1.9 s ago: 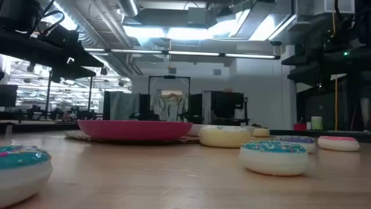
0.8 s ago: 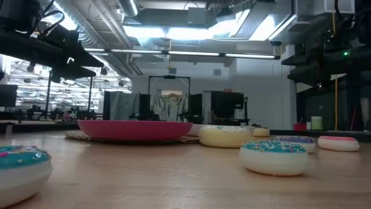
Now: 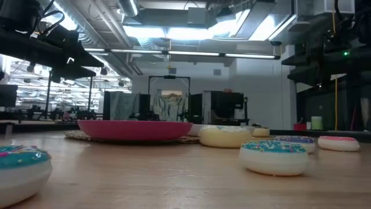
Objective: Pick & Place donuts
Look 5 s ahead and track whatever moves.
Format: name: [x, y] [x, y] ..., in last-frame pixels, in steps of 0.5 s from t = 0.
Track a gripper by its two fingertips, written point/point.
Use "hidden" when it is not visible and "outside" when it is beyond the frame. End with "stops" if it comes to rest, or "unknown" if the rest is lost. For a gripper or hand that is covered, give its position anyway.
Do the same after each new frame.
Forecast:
robot's right gripper: [282, 66]/[288, 79] [282, 66]/[288, 79] [282, 66]/[288, 79] [282, 66]/[288, 79] [282, 66]/[288, 79] [285, 56]/[291, 69] [284, 35]/[296, 46] [282, 16]/[296, 29] [272, 27]/[289, 36] [270, 55]/[288, 60] [277, 71]/[293, 74]

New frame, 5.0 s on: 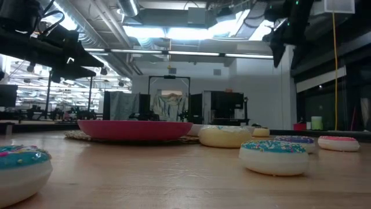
chocolate-frosted donut: [260, 132] [260, 132] [260, 132] [260, 132] [260, 132] [260, 132] [260, 132] [258, 129] [249, 105] [240, 81] [228, 62]
robot's right gripper: [277, 71]/[293, 74] [275, 98]/[293, 103] [266, 113]/[284, 121] [260, 122]/[277, 131] [255, 127]/[272, 137] [256, 129]/[266, 135] [259, 131]/[264, 134] [260, 128]/[262, 129] [260, 111]/[262, 112] [249, 79]/[250, 80] [233, 59]/[234, 60]

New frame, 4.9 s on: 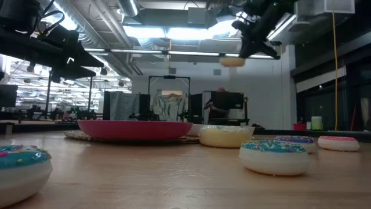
chocolate-frosted donut: [232, 62] [210, 62] [212, 82] [213, 98] [213, 114] [213, 124] stops
robot's right gripper: [238, 61]/[239, 62] [215, 63]/[216, 64] [217, 82]/[218, 83] [218, 96]/[218, 97] [216, 112]/[217, 113] [215, 125]/[216, 126] [213, 122]/[220, 126] [204, 105]/[214, 112] [197, 84]/[209, 92] [192, 66]/[205, 77] [185, 43]/[199, 56]

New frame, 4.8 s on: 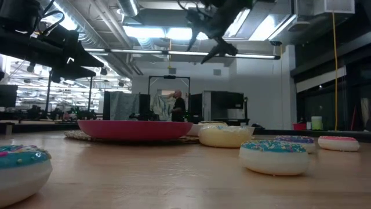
white-frosted yellow donut: [225, 136] [225, 136] [225, 136] [225, 136] [225, 136] [225, 136] [221, 129] [216, 122] [218, 100] [221, 77] [216, 64]
robot's right gripper: [188, 51]/[201, 63] [187, 34]/[202, 51] [198, 38]/[217, 59] [221, 68]/[242, 89] [231, 96]/[253, 115] [229, 130]/[253, 147] [233, 134]/[244, 142] [233, 130]/[235, 132] [234, 100]/[235, 101] [238, 57]/[239, 58] [226, 56]/[228, 57]

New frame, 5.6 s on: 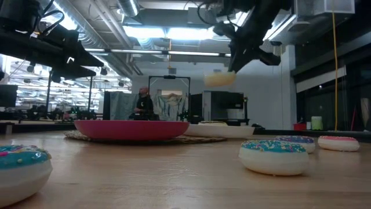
white-frosted yellow donut: [220, 79] [227, 106] [231, 116] [234, 124] stops
robot's right gripper: [229, 77]/[230, 78] [236, 104]/[237, 105] [242, 118]/[243, 118] [239, 122]/[247, 127] [234, 114]/[251, 123] [234, 95]/[248, 106] [242, 66]/[252, 83] [298, 68]/[299, 85] [334, 75]/[332, 90] [345, 80]/[358, 93] [354, 110]/outside

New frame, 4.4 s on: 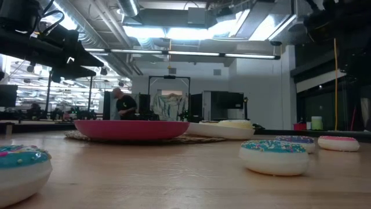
pink-frosted donut: [339, 143] [339, 143] [339, 143] [339, 143] [339, 143] [340, 143] [334, 139] [325, 132] [295, 108] [248, 81] [195, 68]
robot's right gripper: [347, 78]/[358, 92] [349, 102]/[370, 116] [355, 131]/outside [342, 136]/[368, 152] [331, 134]/[355, 151] [337, 144]/[359, 158] [347, 150]/[357, 156] [335, 140]/[335, 140] [299, 111]/[299, 112] [252, 81]/[252, 81] [200, 68]/[200, 69]

